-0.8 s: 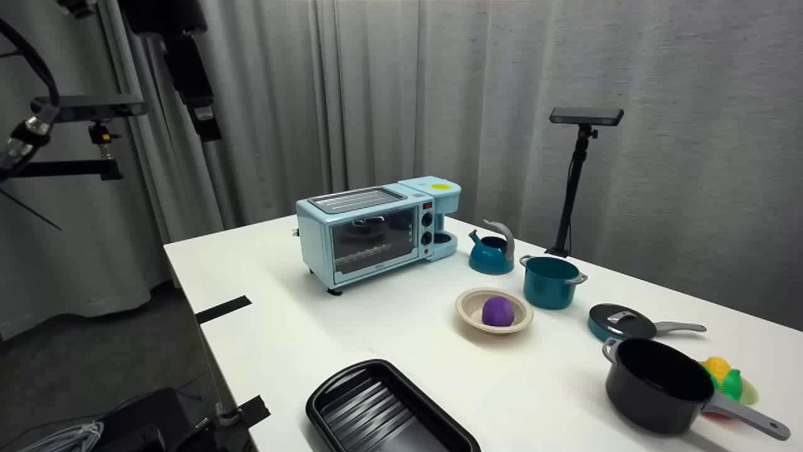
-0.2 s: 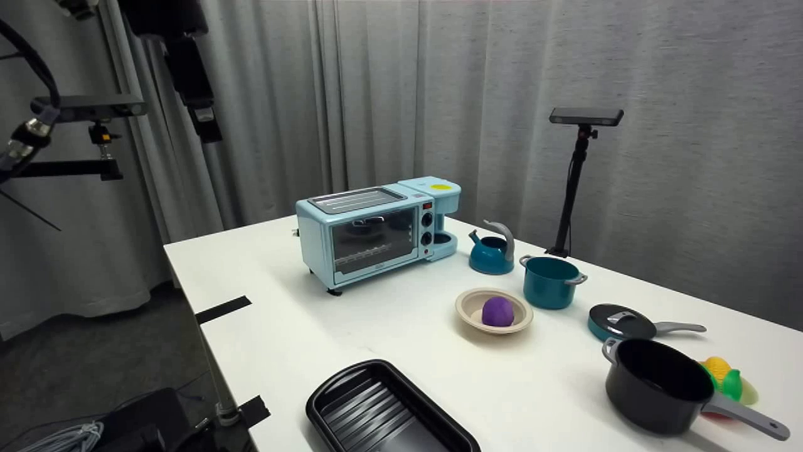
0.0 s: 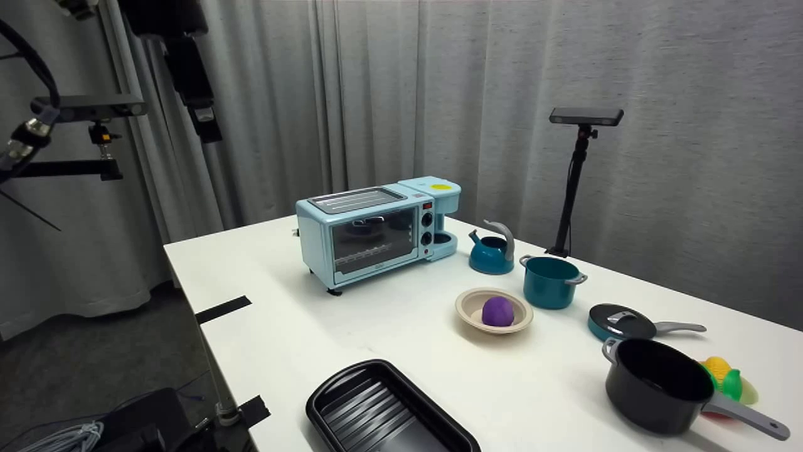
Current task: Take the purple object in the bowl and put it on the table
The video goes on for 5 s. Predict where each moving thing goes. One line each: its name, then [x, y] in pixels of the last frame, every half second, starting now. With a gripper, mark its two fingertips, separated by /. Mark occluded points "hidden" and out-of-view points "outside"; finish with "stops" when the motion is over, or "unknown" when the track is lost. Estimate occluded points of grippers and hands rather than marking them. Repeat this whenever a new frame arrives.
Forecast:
gripper: [214, 139]/[208, 133] [236, 151]/[228, 144] [310, 179]/[296, 170] [372, 207]/[355, 196] [420, 240]/[403, 224] [450, 263]/[432, 246] [471, 267]/[451, 250] [475, 274]/[454, 257] [488, 294]/[466, 275] [498, 308]/[476, 289] [506, 314]/[490, 300]

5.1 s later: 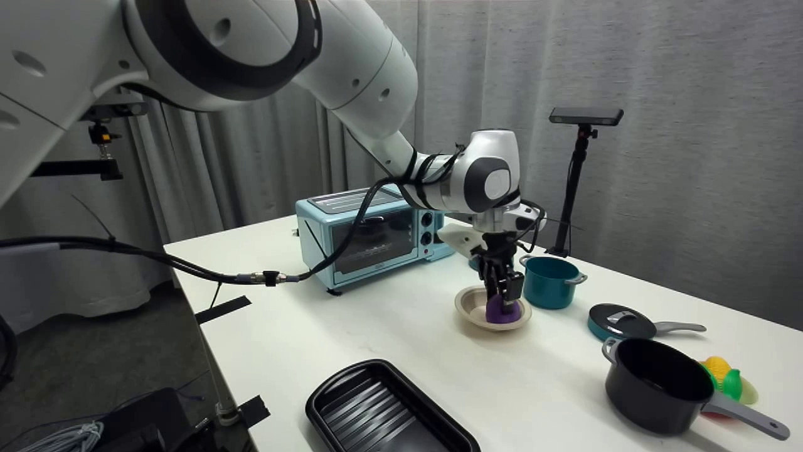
purple plush ball: [503, 310] [508, 300] [515, 261] [507, 259] [472, 312] [456, 357] [453, 380] [459, 376] stops
gripper: [506, 313]/[493, 302] [507, 299]/[503, 295] [516, 256]/[512, 254] [508, 254]/[503, 251] [470, 313]/[466, 309] [455, 352]/[451, 346] [450, 379]/[447, 374] [459, 373]/[451, 357] [472, 361]/[455, 330] [484, 329]/[465, 300] [489, 310]/[469, 282]

